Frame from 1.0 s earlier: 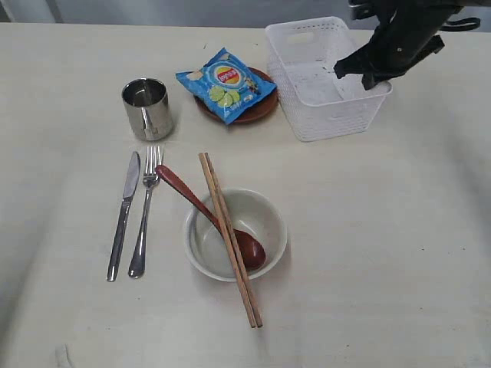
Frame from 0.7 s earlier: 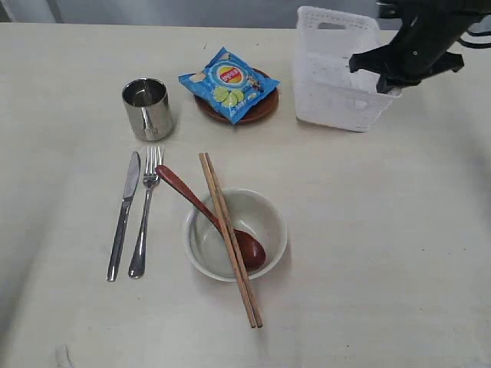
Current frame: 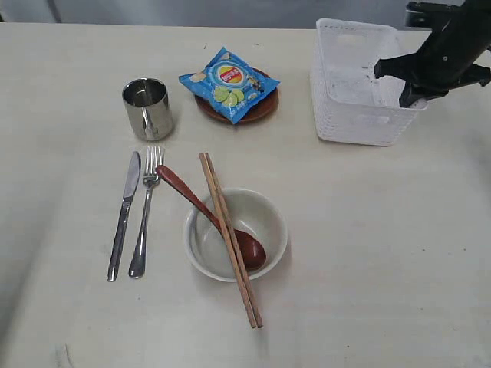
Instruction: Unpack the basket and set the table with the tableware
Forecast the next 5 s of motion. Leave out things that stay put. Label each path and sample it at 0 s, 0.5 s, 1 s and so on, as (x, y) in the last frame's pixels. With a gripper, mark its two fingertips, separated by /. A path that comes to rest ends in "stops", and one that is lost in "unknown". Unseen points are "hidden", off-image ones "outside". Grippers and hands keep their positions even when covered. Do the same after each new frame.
white plastic basket: (364, 84) (369, 89) (360, 88) (356, 88) (352, 88) stops
robot's right gripper: (404, 110)/(406, 110) (406, 109)/(408, 109) (393, 111)/(394, 112) (385, 111)/(386, 111) (370, 102)/(407, 105) (414, 14)/(418, 14) outside outside outside outside outside

